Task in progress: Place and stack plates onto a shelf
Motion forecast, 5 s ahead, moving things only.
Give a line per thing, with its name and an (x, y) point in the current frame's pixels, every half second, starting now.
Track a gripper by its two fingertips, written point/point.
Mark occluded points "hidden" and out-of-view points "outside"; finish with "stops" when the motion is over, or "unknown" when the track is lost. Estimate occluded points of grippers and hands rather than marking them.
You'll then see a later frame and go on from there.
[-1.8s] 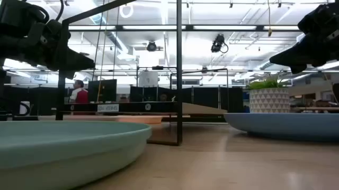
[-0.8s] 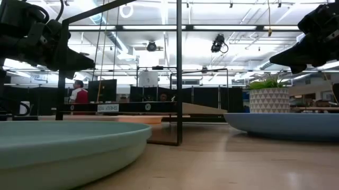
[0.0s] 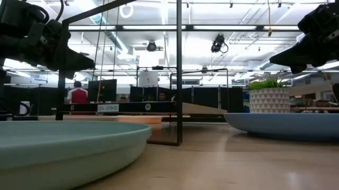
red plate: hidden hidden hidden hidden hidden hidden hidden hidden (247, 85) (201, 96) (194, 101)
robot's left gripper: (94, 65)/(93, 63) (96, 59)/(94, 57) (76, 28)/(70, 24) (86, 14)/(82, 10) (91, 19)/(88, 14) stops
robot's right gripper: (270, 60)/(270, 61) (270, 60)/(270, 61) (264, 41)/(264, 42) (256, 34)/(256, 35) (252, 76)/(252, 77) (256, 107)/(258, 107) (263, 125)/(265, 123) (268, 116)/(268, 116) (247, 71)/(247, 71) (204, 98)/(204, 98) (204, 94)/(202, 93)

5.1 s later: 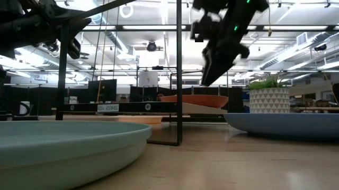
blue plate: (296, 126) (296, 126) (296, 125) (296, 123) (245, 88) (208, 74) (195, 90) (197, 97) stops
robot's right gripper: (206, 86)/(204, 85) (272, 79)/(259, 84) (302, 124)/(285, 119) (336, 125)/(335, 125) (284, 56)/(284, 56) (219, 71)/(219, 71) (204, 87)/(204, 87) (211, 70)/(210, 71) (322, 62)/(312, 63) outside outside

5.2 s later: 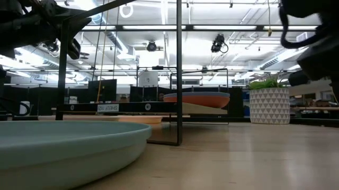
dark green plate: hidden (314, 74) (225, 60) (215, 62) (205, 64) (199, 69) (199, 78) (199, 87) (199, 93) stops
robot's right gripper: outside (273, 75)/(273, 75) (207, 58)/(207, 58) (190, 64)/(190, 64) (184, 59)/(184, 59) (171, 50)/(171, 50) (173, 74)/(170, 73) (171, 67)/(166, 64) (183, 55)/(182, 56) (191, 75)/(191, 76) (210, 66)/(208, 68)

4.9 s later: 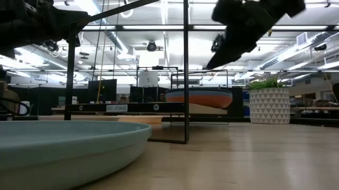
peach plate: (136, 119) (136, 119) (136, 119) (136, 119) (136, 119) (135, 111) (133, 98) (132, 84) (133, 77) (133, 72) (147, 67)
robot's left gripper: (91, 18)/(88, 15) (89, 8)/(86, 4) (107, 58)/(108, 55) (109, 89)/(111, 88) (118, 106)/(119, 107) (123, 118)/(121, 121) (119, 121)/(119, 121) (124, 80)/(124, 80) (113, 58)/(113, 58) (97, 67)/(96, 67) (106, 65)/(105, 65)
robot's right gripper: (208, 67)/(207, 69) (216, 75)/(215, 77) (224, 79)/(222, 79) (223, 70)/(221, 72) (228, 76)/(227, 78) (232, 77)/(230, 79) (234, 80)/(231, 82) (234, 79)/(231, 81) (232, 75)/(229, 77) (231, 71)/(228, 73) (231, 72)/(228, 74)

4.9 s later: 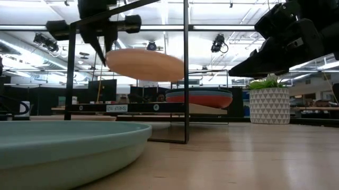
peach plate: (146, 65) (152, 77) (159, 88) (165, 98) stops
terracotta plate: hidden hidden hidden hidden hidden hidden (113, 90) (115, 86) (127, 79) (152, 63) (167, 94)
robot's left gripper: (108, 66)/(107, 66) (115, 80)/(113, 80) (115, 83)/(100, 83) (115, 93)/(116, 92) (103, 109)/(107, 111) (99, 120)/(102, 122) (99, 93)/(99, 93) (87, 76)/(86, 76) (90, 75)/(89, 75) (108, 70)/(107, 70) (123, 81)/(111, 82)
robot's right gripper: (231, 72)/(229, 74) (230, 69)/(227, 71) (230, 69)/(228, 72) (234, 66)/(231, 69) (235, 66)/(231, 69) (238, 66)/(234, 68) (238, 68)/(235, 71) (238, 70)/(235, 73) stops

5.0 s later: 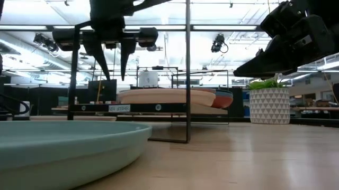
beige plate: (73, 121) (73, 121) (73, 121) (73, 121) (73, 121) (73, 121) (73, 121) (73, 121) (80, 113) (115, 72) (149, 58)
robot's left gripper: (123, 81)/(111, 82) (107, 75)/(98, 73) (105, 68)/(99, 67) (57, 75)/(57, 75) (40, 94)/(37, 94) (56, 105)/(43, 106) (81, 93)/(76, 93) (88, 115)/(86, 116) (87, 123)/(85, 123) (107, 75)/(107, 75) (152, 61)/(152, 60)
robot's right gripper: (236, 72)/(234, 74) (236, 72)/(234, 74) (236, 69)/(233, 71) (241, 64)/(237, 67) (239, 60)/(236, 63) (239, 58)/(235, 62) (240, 56)/(236, 59) (241, 57)/(237, 61) (241, 59)/(237, 62) (241, 60)/(237, 63) (243, 57)/(239, 61)

